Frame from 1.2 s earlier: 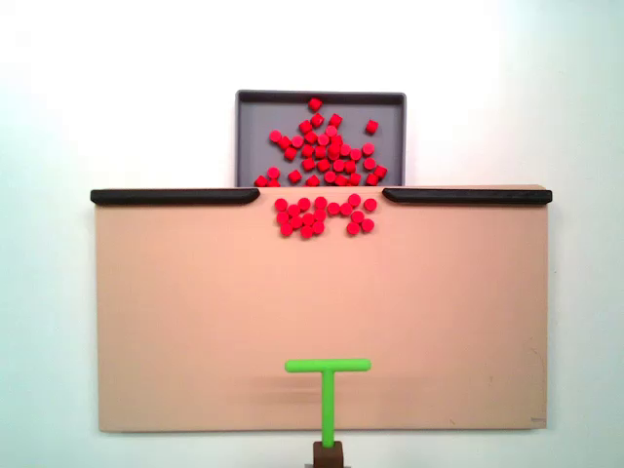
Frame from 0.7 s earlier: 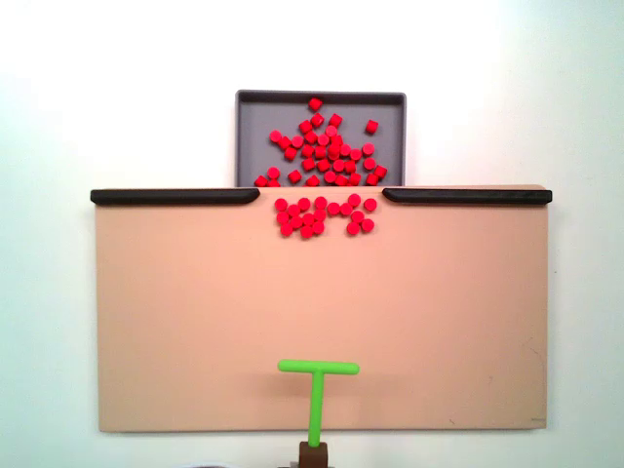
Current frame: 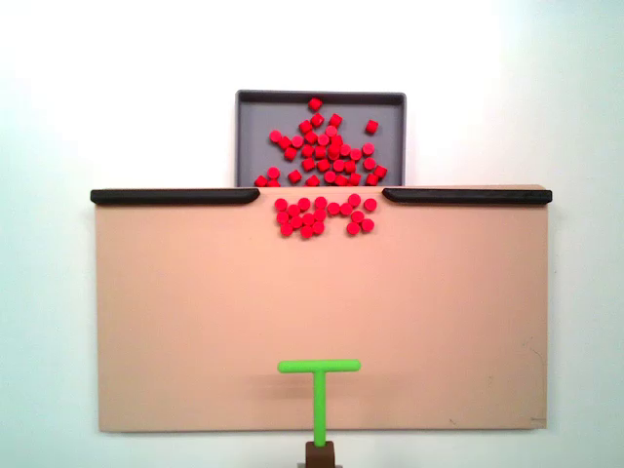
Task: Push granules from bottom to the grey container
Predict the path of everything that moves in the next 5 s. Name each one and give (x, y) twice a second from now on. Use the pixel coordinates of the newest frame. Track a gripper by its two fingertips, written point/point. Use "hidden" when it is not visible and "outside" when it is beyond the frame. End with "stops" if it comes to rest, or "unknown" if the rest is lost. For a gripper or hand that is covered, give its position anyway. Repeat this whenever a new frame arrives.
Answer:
green T-shaped pusher with brown handle: (320, 422) (322, 422) (326, 423) (333, 423) (338, 417) (336, 380) (334, 358) (333, 327) (332, 297) (330, 268) (329, 239)
cluster of red granules: (323, 215) (323, 215) (323, 215) (323, 215) (323, 215) (323, 215) (323, 215) (323, 215) (323, 215) (321, 200) (320, 182)
black robot gripper: (303, 464)/(336, 465) (306, 465)/(339, 466) (310, 465)/(343, 466) (318, 466)/(350, 466) (323, 458)/(354, 459) (320, 419)/(351, 419) (318, 394)/(348, 394) (318, 362)/(348, 362) (317, 331)/(347, 331) (316, 302)/(346, 302) (315, 273)/(344, 273)

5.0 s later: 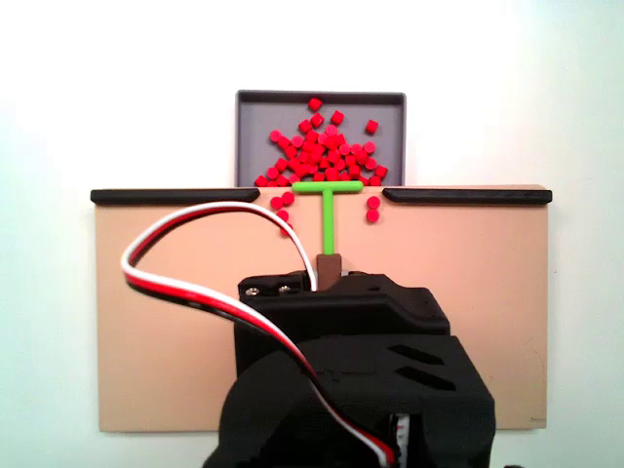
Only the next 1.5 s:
green T-shaped pusher with brown handle: (329, 239) (329, 239) (344, 316) (338, 379)
black robot gripper: (315, 273)/(344, 273) (315, 274)/(344, 274) (326, 358)/(361, 360) (319, 424)/(356, 426)

